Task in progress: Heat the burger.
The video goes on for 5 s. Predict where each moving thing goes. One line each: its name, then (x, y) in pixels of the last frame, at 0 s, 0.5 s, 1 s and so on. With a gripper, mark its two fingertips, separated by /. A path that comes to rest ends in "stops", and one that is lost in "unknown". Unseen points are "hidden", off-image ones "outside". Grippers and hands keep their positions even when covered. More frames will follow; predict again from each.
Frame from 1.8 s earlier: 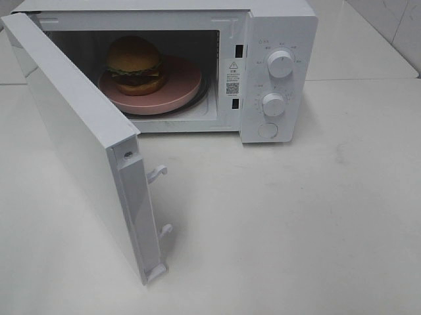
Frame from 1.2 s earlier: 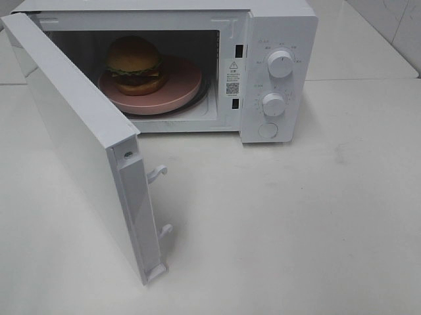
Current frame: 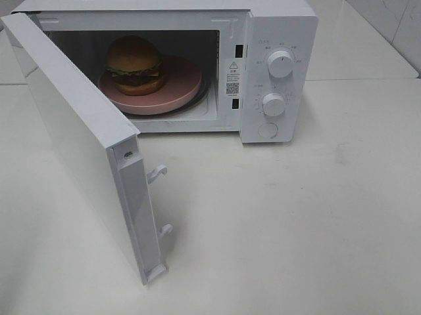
white microwave door: (83, 136) (83, 136) (83, 136) (83, 136) (83, 136) (83, 136) (109, 122) (134, 96) (136, 90) (138, 83) (139, 80)
left gripper: outside outside outside outside outside (29, 121)/(33, 126) (64, 100)/(68, 105) (99, 87)/(103, 91) (135, 83)/(140, 87) (172, 80)/(177, 82) (189, 86)/(195, 89)

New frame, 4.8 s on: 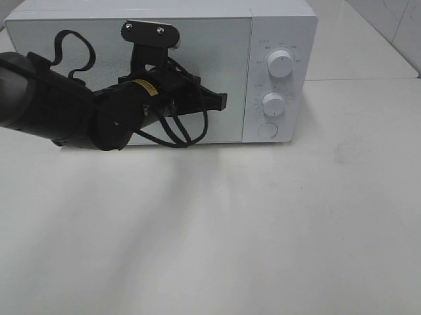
left gripper: (193, 79)/(198, 81) (183, 96)/(191, 100) (172, 113)/(184, 118) (146, 147)/(157, 153) (130, 168)/(141, 174) outside outside outside outside outside outside

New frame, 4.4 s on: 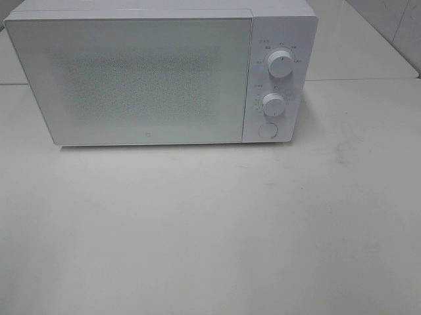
right gripper: outside outside outside outside outside outside outside (403, 89)/(420, 82) (380, 85)/(415, 79) (340, 95)/(390, 87) (298, 115)/(354, 102)

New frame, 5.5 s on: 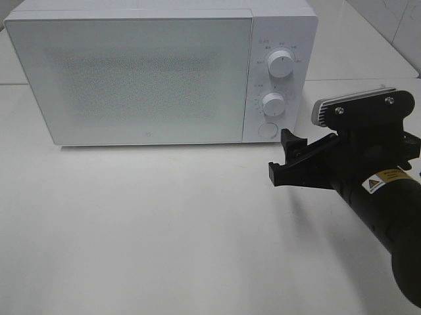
right gripper: (284, 134)/(345, 130) (264, 129)/(322, 127) (253, 108)/(305, 107) (250, 101)/(299, 101) (249, 98)/(296, 98) (250, 101)/(295, 101) (253, 103)/(292, 103) (260, 103)/(286, 104) (262, 102)/(285, 106) (265, 96)/(282, 112) (271, 94)/(276, 114)

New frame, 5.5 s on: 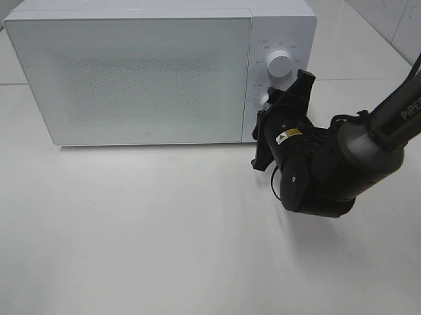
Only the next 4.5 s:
right gripper: (276, 93)/(270, 115) (276, 93)/(270, 115) (275, 92)/(268, 117) (269, 86)/(259, 126) (268, 85)/(259, 136) (246, 119)/(276, 161) (253, 144)/(271, 121) (293, 156)/(308, 147) (333, 168)/(345, 172) (374, 179)/(382, 198)

